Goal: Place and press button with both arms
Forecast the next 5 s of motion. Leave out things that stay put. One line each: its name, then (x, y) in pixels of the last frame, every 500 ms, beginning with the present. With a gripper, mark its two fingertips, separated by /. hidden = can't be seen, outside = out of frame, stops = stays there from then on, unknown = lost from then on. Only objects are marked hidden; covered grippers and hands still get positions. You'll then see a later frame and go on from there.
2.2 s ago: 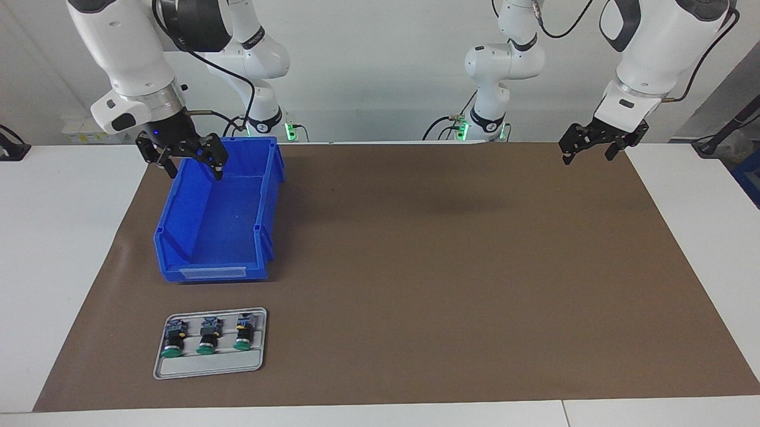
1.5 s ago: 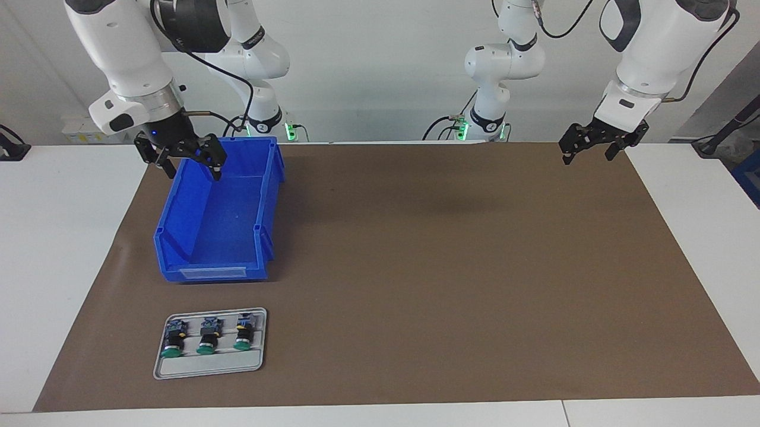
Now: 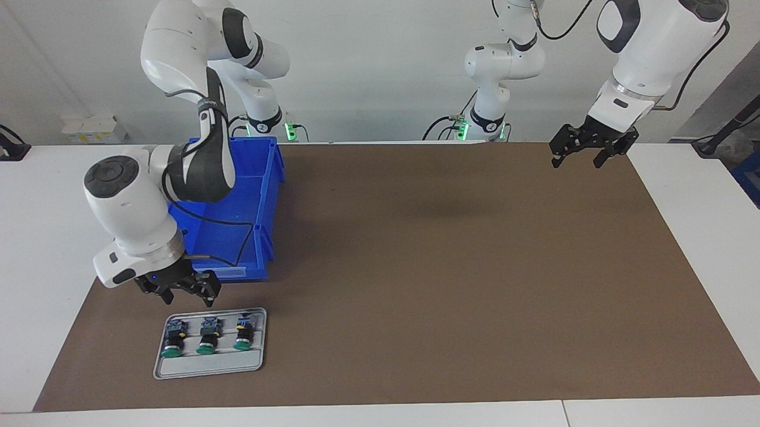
green-capped push button: (209, 336) (209, 336) (209, 336) (208, 336) (201, 333) (212, 321) (284, 290) (345, 265) (381, 251) (416, 238) (422, 236)
robot's right gripper: (170, 296)/(208, 299) (177, 328)/(213, 331) (183, 336)/(218, 337) (193, 339)/(223, 339) (195, 341)/(211, 342) (217, 317)/(231, 323) (292, 284)/(303, 294) (358, 252)/(364, 264) (400, 233)/(403, 244) (419, 233)/(421, 244) (418, 235)/(419, 245)

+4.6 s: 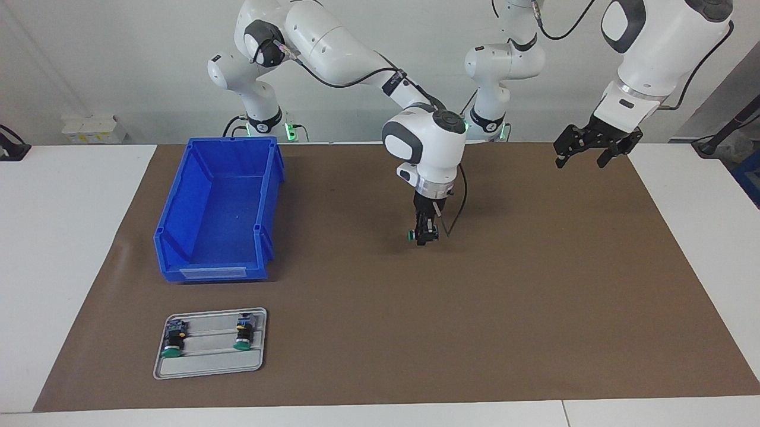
robot's left gripper: (562, 164)/(601, 163) (562, 164)/(601, 163) (562, 164)/(601, 163) (562, 164)/(601, 163) (562, 164)/(601, 163) (557, 164)/(596, 163) (550, 161)/(591, 166) (538, 160)/(571, 183) (489, 166)/(509, 193) (457, 184)/(470, 211) (431, 201)/(444, 226)
robot's right gripper: (420, 233)/(422, 243) (418, 235)/(419, 245) (422, 225)/(423, 249) (397, 220)/(398, 245) (341, 207)/(347, 233) (254, 189)/(271, 212) (180, 182)/(212, 198) (152, 169)/(194, 175) (152, 163)/(196, 166) (157, 163)/(201, 165) (165, 164)/(207, 166)

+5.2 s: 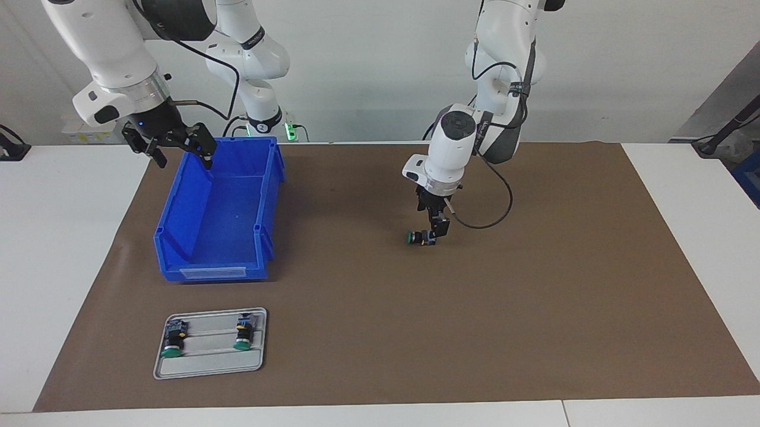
green-capped push button: (422, 237) (422, 237) (422, 237) (422, 237) (422, 238) (423, 240) (427, 242) (444, 240) (462, 237) (481, 236) (494, 234)
robot's left gripper: (422, 209)/(434, 234) (412, 220)/(424, 244) (411, 224)/(422, 248) (409, 230)/(420, 254) (410, 236)/(417, 251) (413, 241)/(417, 250) (416, 241)/(421, 250) (430, 242)/(437, 251) (442, 238)/(450, 247) (470, 233)/(478, 243) (495, 228)/(501, 239)

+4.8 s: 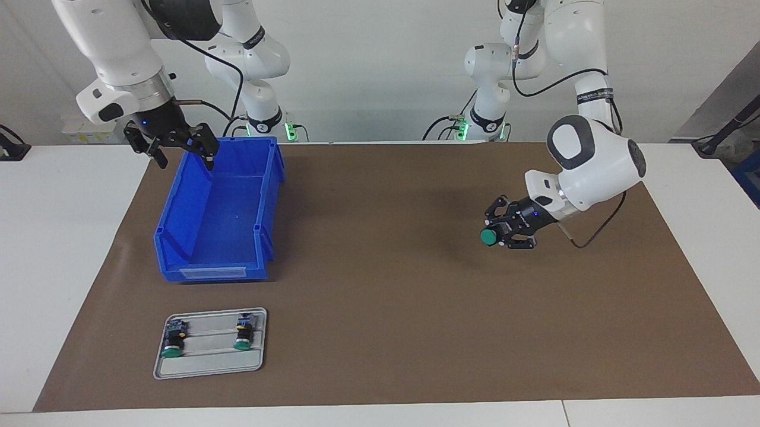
green-capped push button: (494, 236) (495, 229) (496, 223) (485, 221) (483, 221) (477, 221) (472, 223) (471, 222) (471, 226) (472, 246) (464, 252)
robot's left gripper: (490, 231)/(497, 243) (496, 223)/(502, 234) (484, 221)/(491, 231) (472, 220)/(478, 230) (472, 218)/(478, 229) (466, 219)/(471, 229) (466, 223)/(472, 233) (461, 222)/(467, 232) (462, 225)/(469, 235) (464, 249)/(472, 259) (464, 265)/(472, 274)

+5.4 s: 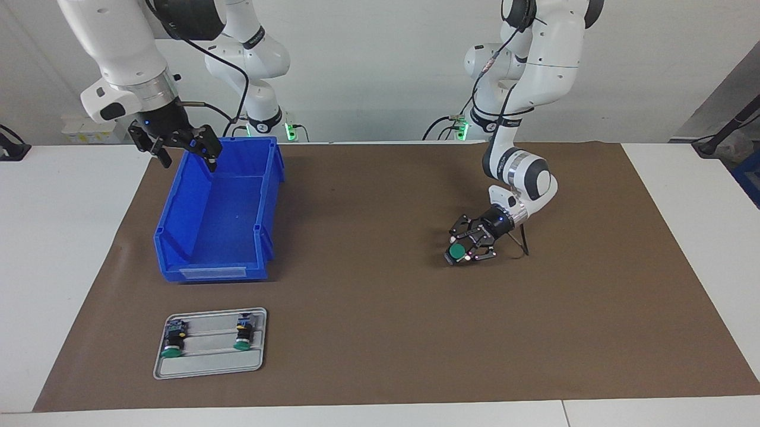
green-capped push button: (456, 254) (445, 234) (439, 215) stops
robot's left gripper: (450, 254)/(458, 264) (436, 223)/(443, 233) (432, 213)/(438, 222) (431, 212)/(438, 221) (430, 212)/(436, 221) (430, 211)/(436, 220) (430, 211)/(436, 220) (428, 207)/(436, 220) (425, 203)/(437, 221) stops

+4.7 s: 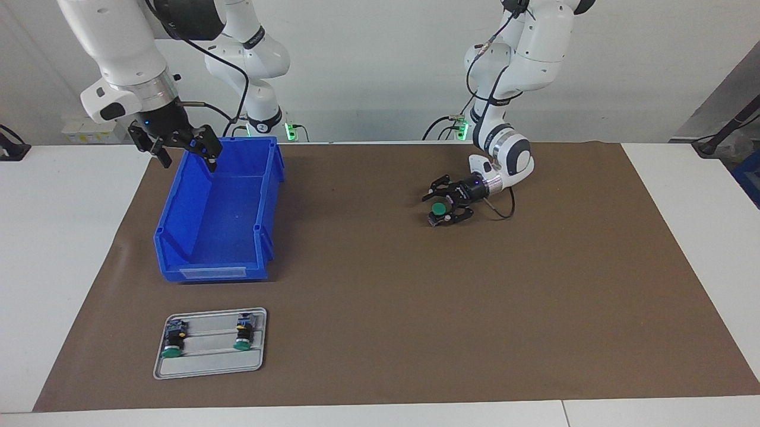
robot's left gripper: (424, 201)/(437, 220) (424, 200)/(436, 220) (423, 198)/(437, 220) (425, 199)/(442, 223) (426, 199)/(443, 222) (429, 199)/(447, 223) (449, 211)/(469, 239) (464, 231)/(491, 259) (475, 219)/(495, 249) (507, 185)/(527, 215) (464, 184)/(493, 199)

